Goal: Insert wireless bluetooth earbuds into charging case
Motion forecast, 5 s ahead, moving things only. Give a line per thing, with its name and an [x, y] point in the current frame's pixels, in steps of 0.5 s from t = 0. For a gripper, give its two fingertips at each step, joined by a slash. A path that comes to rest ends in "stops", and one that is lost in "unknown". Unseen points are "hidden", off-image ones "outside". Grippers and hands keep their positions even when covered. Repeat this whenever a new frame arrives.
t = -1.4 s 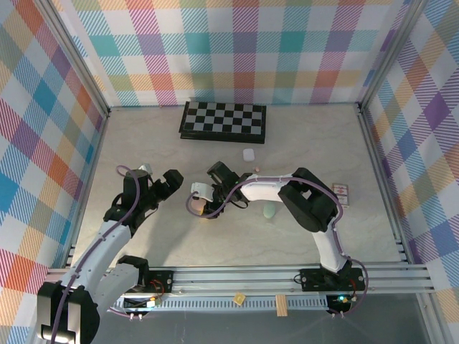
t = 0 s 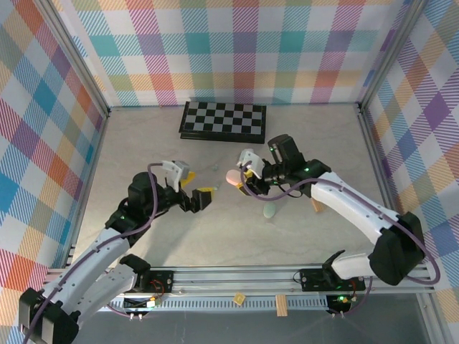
pink charging case: [235, 178] [236, 184] [238, 189] [239, 193] [239, 193] [239, 194] [238, 194] [237, 193] [237, 192] [237, 187] [238, 182]
robot's left gripper: [196, 174]/[213, 190] [226, 184]/[232, 205] [234, 189]/[236, 206] [239, 192]/[239, 204] [241, 191]/[241, 203] [240, 195]/[241, 205] [236, 194]/[237, 204] [235, 195]/[237, 205] [237, 193]/[238, 203] [238, 191]/[239, 201] [239, 181]/[243, 197]
robot's right gripper: [238, 184]/[240, 174] [243, 193]/[243, 183] [243, 199]/[242, 189] [243, 200]/[242, 191] [243, 200]/[242, 191] [245, 199]/[244, 181] [245, 187]/[250, 169] [245, 181]/[251, 163] [242, 190]/[245, 169] [240, 177]/[240, 177] [242, 171]/[242, 171]

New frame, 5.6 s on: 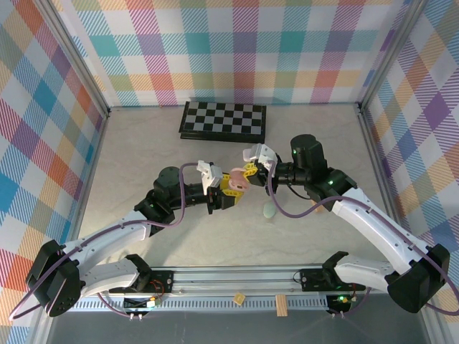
pink charging case: [239, 180] [237, 182] [225, 176] [221, 176] [221, 176] [221, 176] [220, 177] [218, 178] [215, 179] [210, 178] [204, 178]
robot's left gripper: [240, 183]/[243, 193] [238, 184]/[240, 193] [223, 178]/[227, 187] [222, 179]/[226, 188] [223, 180]/[226, 188] [222, 180]/[225, 188] [222, 180]/[225, 189] [219, 181]/[222, 190] [219, 182]/[222, 191] [220, 182]/[223, 191] [205, 180]/[210, 189]
robot's right gripper: [242, 170]/[242, 170] [242, 176]/[246, 162] [257, 153]/[268, 139] [255, 154]/[268, 156] [248, 155]/[260, 158] [245, 161]/[255, 163] [250, 177]/[260, 178] [244, 167]/[255, 161] [244, 171]/[253, 167] [248, 178]/[259, 173] [248, 173]/[256, 166]

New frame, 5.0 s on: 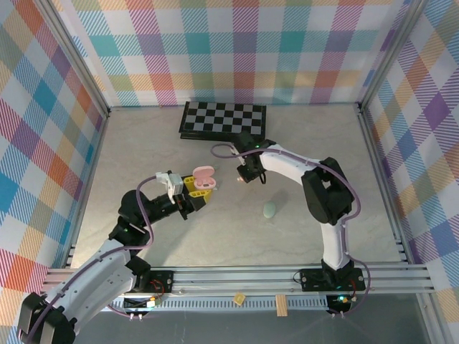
pink charging case: [204, 178] [204, 178] [204, 178] [204, 178] [204, 178] [204, 178] [207, 179] [210, 179] [213, 179] [224, 170] [233, 163]
pink earbud: hidden hidden hidden hidden hidden hidden hidden [260, 178] [260, 176] [255, 170] [244, 167]
robot's left gripper: [205, 180]/[210, 189] [205, 181]/[210, 190] [205, 181]/[210, 190] [205, 181]/[210, 189] [205, 181]/[210, 190] [205, 181]/[210, 190] [208, 182]/[212, 191] [211, 182]/[215, 190] [215, 183]/[219, 191] [225, 173]/[229, 181] [237, 163]/[241, 171]
robot's right gripper: [248, 173]/[256, 166] [246, 176]/[251, 170] [248, 176]/[252, 170] [249, 175]/[253, 171] [253, 174]/[257, 170] [254, 174]/[256, 171] [259, 172]/[262, 171] [261, 174]/[264, 175] [260, 171]/[263, 173] [257, 162]/[260, 164] [243, 161]/[245, 163]

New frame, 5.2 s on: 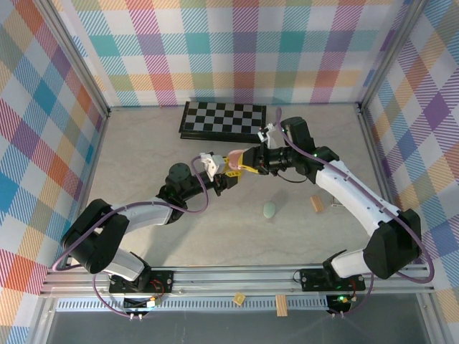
pink charging case: [237, 160] [238, 163] [238, 161] [238, 159] [230, 159] [217, 163] [215, 166] stops
pink earbud: [238, 166] [235, 167] [235, 165] [235, 164] [227, 164] [215, 168] [212, 171] stops
robot's left gripper: [239, 163]/[243, 171] [242, 165]/[246, 173] [242, 163]/[246, 171] [242, 163]/[247, 171] [229, 160]/[234, 167] [217, 165]/[222, 173] [215, 168]/[220, 176] stops
robot's right gripper: [239, 160]/[242, 161] [236, 159]/[239, 161] [235, 160]/[239, 162] [236, 158]/[243, 161] [260, 155]/[269, 158] [246, 171]/[256, 176] [227, 176]/[237, 181] [230, 169]/[240, 174] [231, 165]/[241, 168] [230, 174]/[239, 173] [234, 173]/[240, 172]

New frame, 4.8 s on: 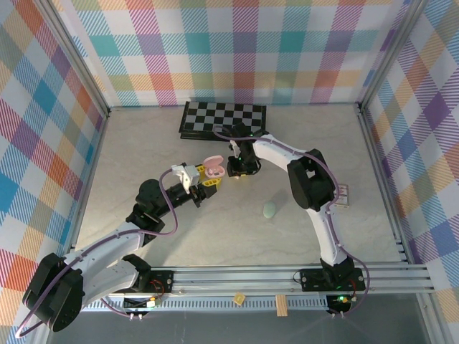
pink earbud: [237, 176] [248, 186] [259, 195] [263, 196] [263, 196] [263, 196] [263, 196] [264, 195] [265, 195] [265, 195] hidden
robot's right gripper: [233, 173]/[240, 172] [238, 176]/[243, 175] [256, 195]/[261, 193] [260, 191]/[268, 188] [257, 191]/[266, 186] [259, 191]/[266, 186] [259, 191]/[265, 187] [262, 191]/[268, 187] [263, 192]/[268, 188] [264, 191]/[268, 189] [262, 176]/[266, 175]

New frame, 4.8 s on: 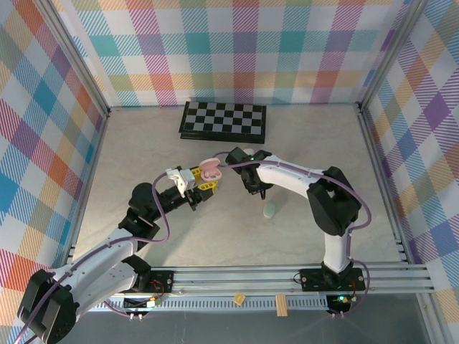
pink charging case: [210, 170] [212, 172] [213, 173] [210, 171] [208, 170] [210, 172] [214, 176] [217, 177] [218, 176] [217, 174] [213, 175]
robot's left gripper: [211, 171]/[216, 179] [212, 171]/[218, 179] [213, 171]/[219, 179] [214, 170]/[219, 178] [206, 167]/[212, 174] [207, 167]/[213, 174] [217, 176]/[221, 184] [219, 177]/[222, 185] [220, 180]/[223, 188] [218, 176]/[222, 184] [214, 178]/[217, 186]
robot's right gripper: [261, 182]/[266, 180] [262, 164]/[267, 163] [260, 172]/[264, 171] [261, 191]/[266, 190] [261, 192]/[267, 189] [250, 183]/[263, 177] [229, 183]/[241, 164] [227, 177]/[240, 159] [227, 161]/[243, 146] [249, 152]/[270, 147] [258, 181]/[271, 178]

